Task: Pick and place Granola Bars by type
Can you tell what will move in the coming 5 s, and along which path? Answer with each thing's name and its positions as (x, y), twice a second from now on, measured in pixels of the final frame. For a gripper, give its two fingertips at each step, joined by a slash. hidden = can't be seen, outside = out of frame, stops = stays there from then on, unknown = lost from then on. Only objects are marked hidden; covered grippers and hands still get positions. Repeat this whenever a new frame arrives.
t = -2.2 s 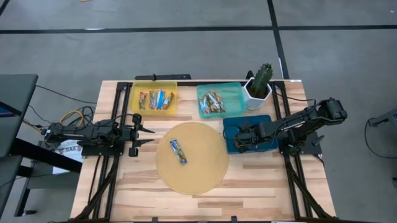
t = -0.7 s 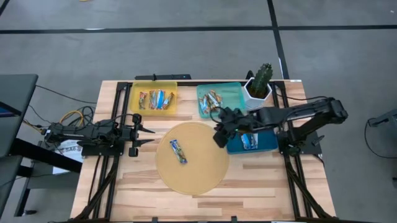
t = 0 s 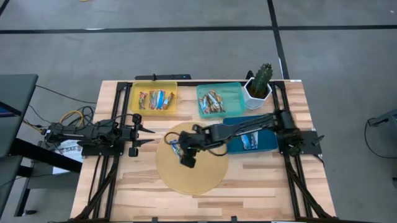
blue-wrapped granola bar: (178, 151) hidden hidden hidden hidden (169, 152) (169, 145) (177, 138) (188, 131) (196, 124) (221, 126)
right gripper: (181, 141)/(177, 151) (177, 146)/(171, 155) (179, 148)/(172, 156) (179, 149)/(173, 155) (177, 151)/(174, 154) (173, 150)/(170, 154) (171, 143)/(168, 147) (180, 136)/(176, 139) (190, 130)/(186, 132) (198, 123)/(194, 125) (223, 126)/(219, 128)

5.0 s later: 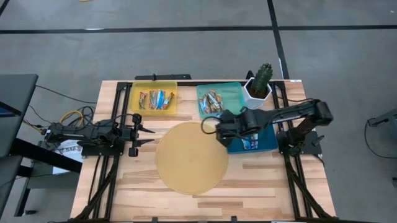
blue-wrapped granola bar: (221, 126) (231, 131) (230, 134) (229, 135) (229, 136) (229, 136) hidden hidden hidden (228, 135) (228, 135)
right gripper: (223, 126)/(219, 128) (234, 131)/(230, 133) (233, 133)/(229, 135) (232, 135)/(228, 137) (231, 135)/(227, 137) (232, 135)/(227, 137) (233, 135)/(227, 137) (233, 134)/(226, 137) (233, 134)/(226, 137) (233, 133)/(226, 136) (233, 130)/(226, 137)

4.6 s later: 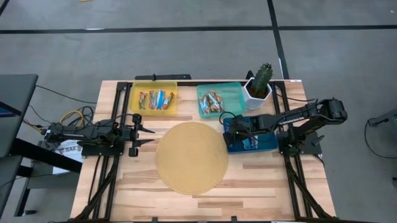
right gripper: (233, 133)/(226, 136) (233, 129)/(226, 138) (235, 134)/(234, 145) (237, 137)/(240, 151) (240, 138)/(245, 151) (244, 137)/(248, 150) (246, 135)/(251, 148) (250, 132)/(252, 146) stops

